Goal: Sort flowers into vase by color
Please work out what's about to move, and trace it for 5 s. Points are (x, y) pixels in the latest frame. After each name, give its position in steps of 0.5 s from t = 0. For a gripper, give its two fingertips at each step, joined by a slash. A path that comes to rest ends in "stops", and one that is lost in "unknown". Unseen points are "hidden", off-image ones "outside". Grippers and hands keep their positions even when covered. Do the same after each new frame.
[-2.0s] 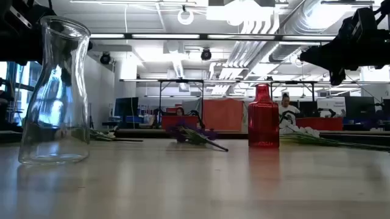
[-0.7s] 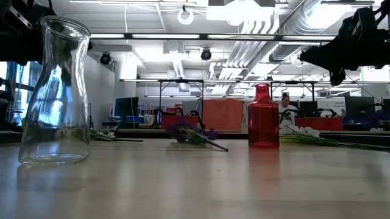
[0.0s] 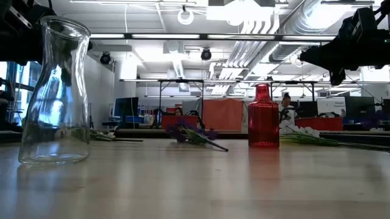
white flower bunch: (326, 137) (326, 137) (326, 137) (326, 137) (326, 137) (326, 137) (326, 137) (326, 137) (312, 115) (258, 25) (257, 21)
robot's right gripper: (301, 57)/(301, 57) (301, 57)/(301, 57) (301, 57)/(301, 57) (308, 20)/(308, 20) (274, 5)/(274, 5) (324, 85)/(333, 92) (316, 128)/(329, 128) (318, 147)/(329, 144) (307, 125)/(307, 125) (258, 17)/(257, 17) (254, 15)/(254, 15)

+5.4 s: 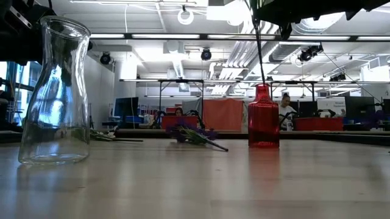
white flower bunch: (256, 18) (257, 23) (259, 38) (262, 50) (264, 55) (264, 57) (265, 59) (265, 63) stops
robot's left gripper: (97, 39)/(97, 39) (97, 39)/(97, 39) (97, 39)/(97, 39) (97, 39)/(97, 39) (97, 39)/(97, 39) (98, 16)/(98, 16) outside outside outside outside outside
robot's right gripper: (255, 15)/(255, 15) (254, 19)/(254, 20) (264, 25)/(263, 36) (299, 21)/(292, 37) (331, 29)/(331, 54) outside/(336, 31) outside outside outside outside outside

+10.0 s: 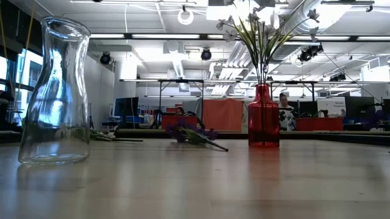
white flower bunch: hidden hidden hidden hidden hidden hidden (231, 0) (229, 0) (224, 0) (220, 0) (233, 0)

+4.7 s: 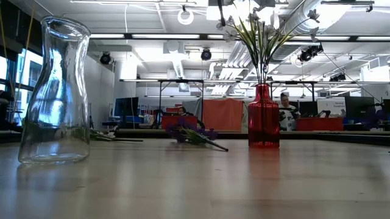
white flower bunch: (266, 64) (266, 64) (266, 64) (266, 64) (266, 64) (270, 64) (275, 64) stops
white flower bunch: (219, 0) (243, 0) (307, 0) (260, 2) (255, 10) (261, 24) (268, 38) (270, 49) (272, 55) (273, 58) (274, 58)
red glass vase: (263, 117) (263, 117) (263, 117) (263, 117) (264, 117) (267, 117) (274, 117) stops
robot's right gripper: outside outside outside (254, 1)/(254, 1) (252, 10)/(252, 10) (256, 19)/(256, 19) (257, 28)/(258, 30) (265, 28)/(268, 35) (285, 16)/(285, 32) outside/(317, 17) (385, 5)/(374, 39)

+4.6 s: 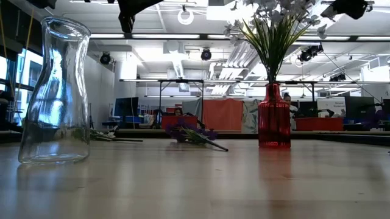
white flower bunch: (97, 135) (97, 135) (97, 135) (97, 135) (97, 135) (97, 135) (97, 135) (97, 135) (95, 132) (103, 86) hidden
robot's left gripper: outside outside outside outside (130, 47)/(138, 38) (111, 82)/(119, 78) (112, 118)/(105, 120) (119, 129)/(107, 133) (106, 135)/(105, 135) (130, 77)/(130, 77) outside
robot's right gripper: outside/(321, 16) outside outside outside outside outside outside outside outside outside outside

